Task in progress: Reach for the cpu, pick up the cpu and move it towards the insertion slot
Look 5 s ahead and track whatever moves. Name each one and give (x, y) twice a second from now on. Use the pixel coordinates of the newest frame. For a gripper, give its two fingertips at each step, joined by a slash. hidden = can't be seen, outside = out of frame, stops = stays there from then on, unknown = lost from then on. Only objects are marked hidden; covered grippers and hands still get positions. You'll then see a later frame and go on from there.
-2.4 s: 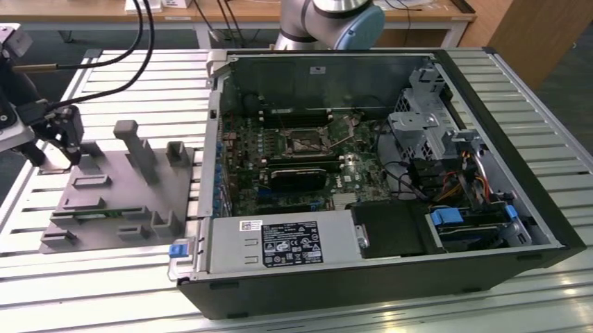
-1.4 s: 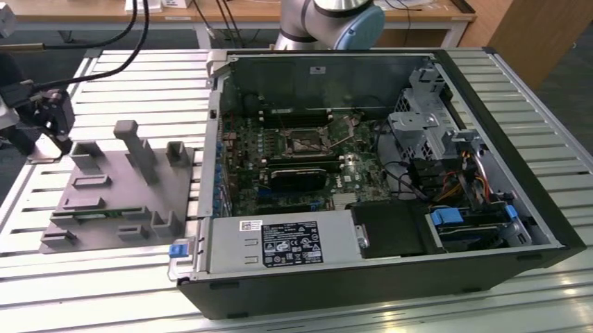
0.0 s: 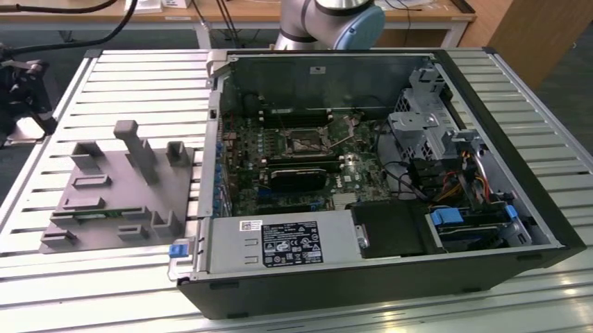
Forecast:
silver square CPU: (26, 130) (19, 122) (11, 113) (6, 104) (1, 96) (1, 93) (5, 92) (15, 92) (22, 92) (25, 91) (28, 91)
gripper: (51, 130)/(16, 132) (44, 122)/(8, 124) (37, 114)/outside (30, 104)/outside (23, 96)/outside (22, 93)/outside (29, 92)/outside (39, 92)/outside (49, 91)/(9, 92) (52, 91)/(13, 92) (54, 90)/(15, 91)

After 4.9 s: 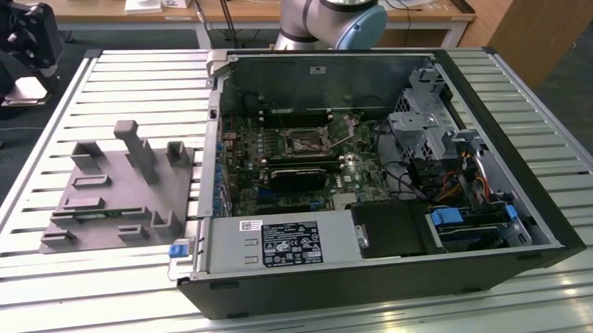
silver square CPU: (26, 91) (36, 91) (46, 90) (56, 90) (65, 89) (75, 89) (82, 89) (87, 89) (92, 89) (96, 89) (101, 88)
gripper: (53, 90)/(14, 91) (61, 90)/(22, 91) (73, 90)/(34, 91) (83, 90)/(45, 91) (92, 89)/(53, 90) (100, 89)/(62, 90) (106, 89)/(68, 90) (111, 89)/(73, 90) (115, 89)/(77, 90) (120, 89)/(82, 90) (124, 89)/(87, 90)

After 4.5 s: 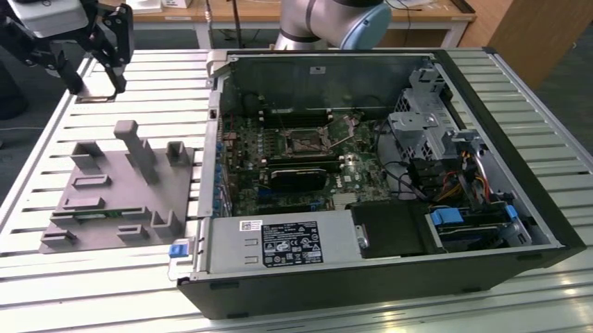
silver square CPU: (96, 89) (101, 88) (106, 88) (111, 88) (117, 88) (122, 88) (127, 88) (132, 87) (136, 87) (141, 87) (145, 87)
gripper: (120, 89)/(82, 90) (124, 89)/(87, 90) (129, 88)/(92, 89) (134, 88)/(97, 89) (139, 88)/(102, 89) (145, 88)/(108, 89) (150, 88)/(113, 89) (154, 88)/(118, 89) (159, 88)/(122, 89) (163, 87)/(126, 89) (168, 87)/(131, 88)

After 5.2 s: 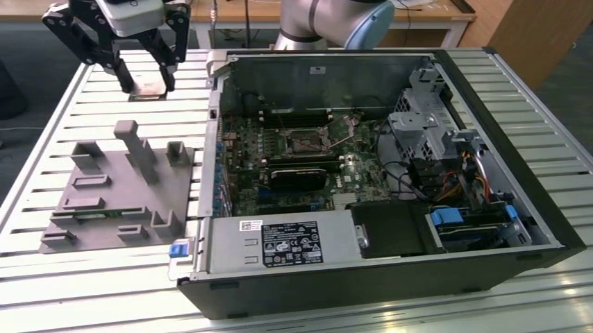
silver square CPU: (147, 87) (153, 87) (158, 86) (163, 86) (169, 86) (175, 86) (181, 86) (190, 86) (199, 85) (209, 85) (222, 84)
gripper: (169, 87)/(133, 88) (174, 87)/(138, 88) (179, 87)/(143, 88) (184, 87)/(148, 88) (191, 87)/(155, 88) (196, 87)/(160, 88) (201, 86)/(166, 88) (209, 86)/(174, 87) (218, 86)/(183, 87) (228, 86)/(193, 87) (240, 85)/(206, 86)

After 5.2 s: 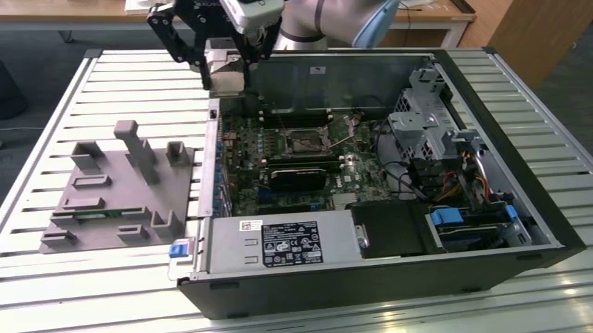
silver square CPU: (227, 83) (241, 83) (256, 82) (271, 82) (284, 80) (294, 77) (303, 74) (310, 71) (315, 67) (317, 63) (318, 60)
gripper: (245, 85)/(211, 86) (259, 84)/(225, 85) (273, 83)/(240, 85) (288, 83)/(254, 84) (301, 82)/(268, 83) (310, 79)/(277, 80) (318, 75)/(287, 77) (327, 73)/(296, 74) (330, 68)/(300, 69) (332, 64)/(302, 65) (332, 61)/(303, 62)

